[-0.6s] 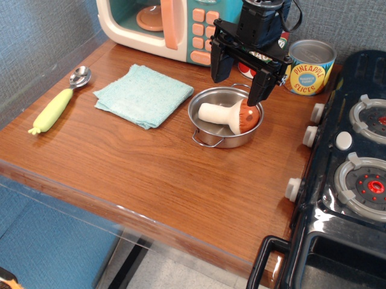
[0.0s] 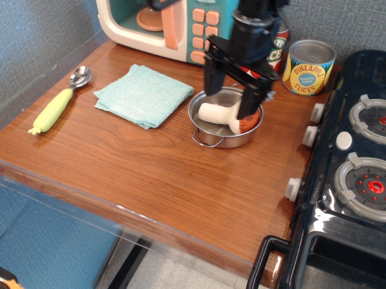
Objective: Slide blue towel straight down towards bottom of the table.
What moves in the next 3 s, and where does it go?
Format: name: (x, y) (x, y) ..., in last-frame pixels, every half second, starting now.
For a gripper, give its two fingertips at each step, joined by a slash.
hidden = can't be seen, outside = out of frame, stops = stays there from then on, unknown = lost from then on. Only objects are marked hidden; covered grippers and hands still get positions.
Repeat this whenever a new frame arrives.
light blue towel: (144, 96) (144, 96) (143, 98) (141, 102) (91, 146) (88, 150) (84, 154)
black robot gripper: (210, 94)/(243, 117) (162, 82)/(193, 102) (131, 81)/(160, 98) (124, 96)/(153, 111) (72, 140)/(103, 158) (66, 134)/(97, 152) (59, 127)/(92, 147)

